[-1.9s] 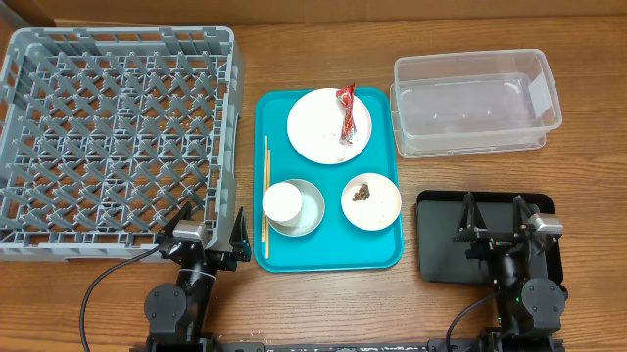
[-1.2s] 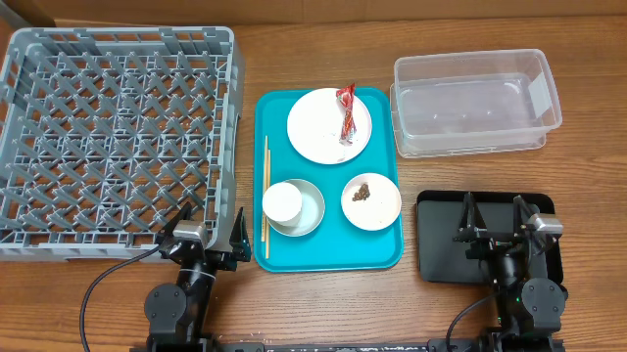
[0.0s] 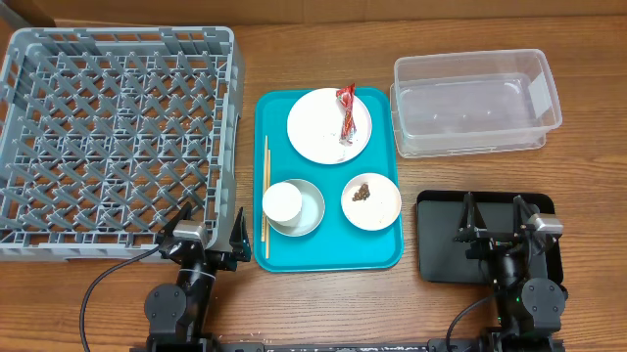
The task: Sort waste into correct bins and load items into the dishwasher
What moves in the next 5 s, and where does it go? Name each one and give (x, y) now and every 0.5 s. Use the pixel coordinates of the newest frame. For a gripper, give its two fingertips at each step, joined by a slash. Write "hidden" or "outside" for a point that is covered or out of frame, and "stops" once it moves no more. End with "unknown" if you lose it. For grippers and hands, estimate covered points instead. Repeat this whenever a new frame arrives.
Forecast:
red snack wrapper: (347, 112) (347, 112) (347, 112) (347, 112) (347, 112) (347, 112) (347, 112) (346, 117) (393, 25) (441, 102) (443, 101)
robot's left gripper: (191, 204)/(241, 209) (192, 205)/(241, 209) (181, 224)/(232, 222) (175, 214)/(228, 207) (180, 213)/(232, 205) (141, 219)/(194, 198) (123, 227)/(174, 197) stops
robot's right gripper: (468, 195)/(515, 199) (463, 197)/(510, 197) (451, 187)/(495, 188) (447, 133)/(495, 140) (422, 118)/(463, 118) (336, 101)/(379, 88) (329, 111)/(361, 109) (351, 132)/(351, 132) (401, 67)/(401, 67) (397, 65)/(432, 77) (314, 122)/(344, 117)

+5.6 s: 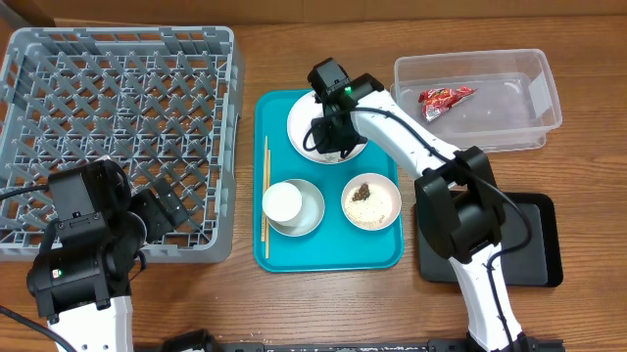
crumpled white napkin: (330, 143) (399, 108) (441, 106) (449, 118) stops
small pale pink bowl: (370, 201) (370, 201) (370, 201) (370, 201) (370, 201) (370, 201) (371, 202) (376, 205) (410, 200) (432, 199) (441, 195)
rice with brown food scraps: (367, 203) (367, 203) (367, 203) (367, 203) (367, 203) (367, 203) (368, 204) (374, 207) (409, 203) (439, 204) (453, 204)
robot's right gripper: (333, 145)/(333, 145) (409, 63)/(409, 64) (440, 79)/(468, 89) (481, 114)/(514, 125) (361, 183)/(388, 175) (342, 202)/(356, 200) (339, 213)/(349, 212) (348, 211)/(349, 211) (381, 190)/(381, 190) (418, 186)/(419, 186) (435, 181)/(435, 181)

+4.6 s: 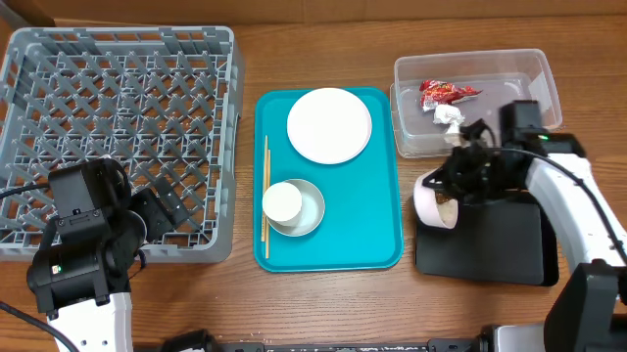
small pale pink bowl: (436, 199) (444, 195) (454, 191) (463, 187) (459, 191) (460, 190) (461, 190) (458, 218) (451, 204) (418, 158) (339, 97)
rice with brown food scraps: (445, 204) (455, 207) (466, 219) (476, 230) stops
robot's right gripper: (424, 184)/(424, 184) (439, 181)/(439, 181) (472, 176)/(472, 176) (479, 168)/(479, 168) (478, 170)/(478, 170) (477, 172)/(476, 172) (476, 174)/(476, 174) (464, 200)/(464, 200) (452, 206)/(452, 206) (406, 158)/(406, 158) (327, 116)/(327, 116)

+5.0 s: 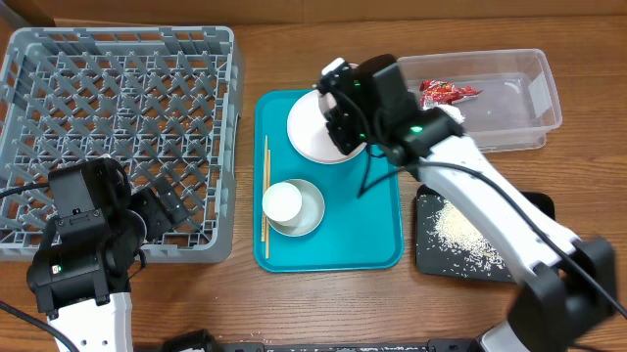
small pale pink bowl: (340, 96) (328, 114) (317, 124) stops
black rectangular tray: (486, 235) (486, 235) (486, 235) (486, 235) (486, 235) (486, 235) (485, 228) (484, 219) (483, 213) stops
rice with brown food scraps: (472, 228) (472, 228) (472, 228) (472, 228) (472, 228) (472, 228) (471, 222) (469, 215) (468, 210) stops
robot's right gripper: (329, 116)/(329, 115) (315, 143)/(321, 139) (359, 133)/(367, 129) (449, 169)/(449, 169) (469, 196)/(469, 196) (499, 202)/(499, 202) (491, 184)/(491, 184) (481, 174)/(482, 174) (468, 186)/(470, 187) (457, 181)/(457, 181) (447, 170)/(447, 170)

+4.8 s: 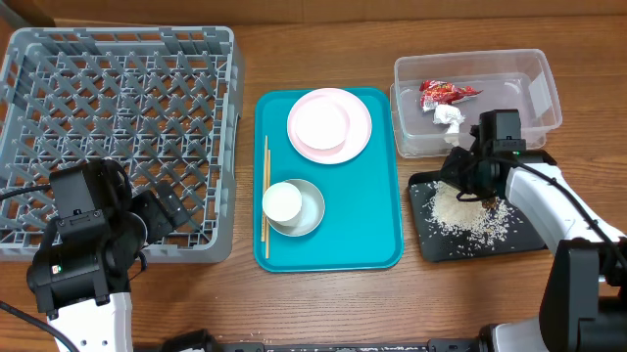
white cup: (282, 201) (282, 201) (282, 201) (282, 201) (282, 201) (279, 200) (276, 199) (288, 203) (325, 148) (380, 111) (363, 110)
robot's left gripper: (125, 230)/(175, 200) (125, 230)/(175, 200) (127, 229)/(177, 199) (154, 209)/(206, 191) (158, 218)/(209, 200) (158, 218)/(209, 200) (158, 218)/(209, 200) (158, 218)/(209, 200) (165, 209)/(215, 191) (265, 144)/(299, 149) (329, 127)/(355, 154)
robot's right gripper: (447, 175)/(447, 175) (447, 176)/(447, 176) (421, 150)/(441, 153) (347, 178)/(367, 173) (304, 202)/(322, 196) (308, 205)/(315, 204) (287, 171)/(306, 167) (299, 201)/(303, 200) (342, 150)/(342, 150) (391, 120)/(391, 120) (370, 120)/(370, 120)

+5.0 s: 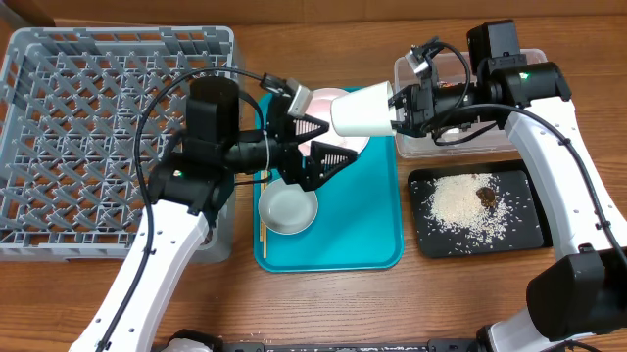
white cup: (363, 110) (361, 110) (359, 112) (358, 115) (303, 123) (183, 154) (136, 183) (140, 195) stops
grey bowl: (288, 205) (288, 205) (288, 205) (288, 205) (288, 205) (288, 205) (288, 205) (288, 205) (288, 205) (286, 191) (282, 167)
robot's left gripper: (329, 127)/(355, 154) (340, 106)/(360, 143) (345, 109)/(358, 136) (344, 114)/(357, 138) (285, 124)/(304, 132) (149, 170)/(178, 158) (117, 201)/(144, 183) (114, 200)/(156, 170) (203, 141)/(254, 135) (298, 185)/(337, 196) (318, 209)/(318, 209)
robot's right gripper: (370, 120)/(370, 120) (360, 123)/(360, 123) (358, 125)/(358, 125) (358, 121)/(358, 129) (377, 125)/(395, 134) (454, 139)/(483, 149) (464, 140)/(494, 152) (462, 140)/(496, 153) (457, 140)/(502, 157) stops

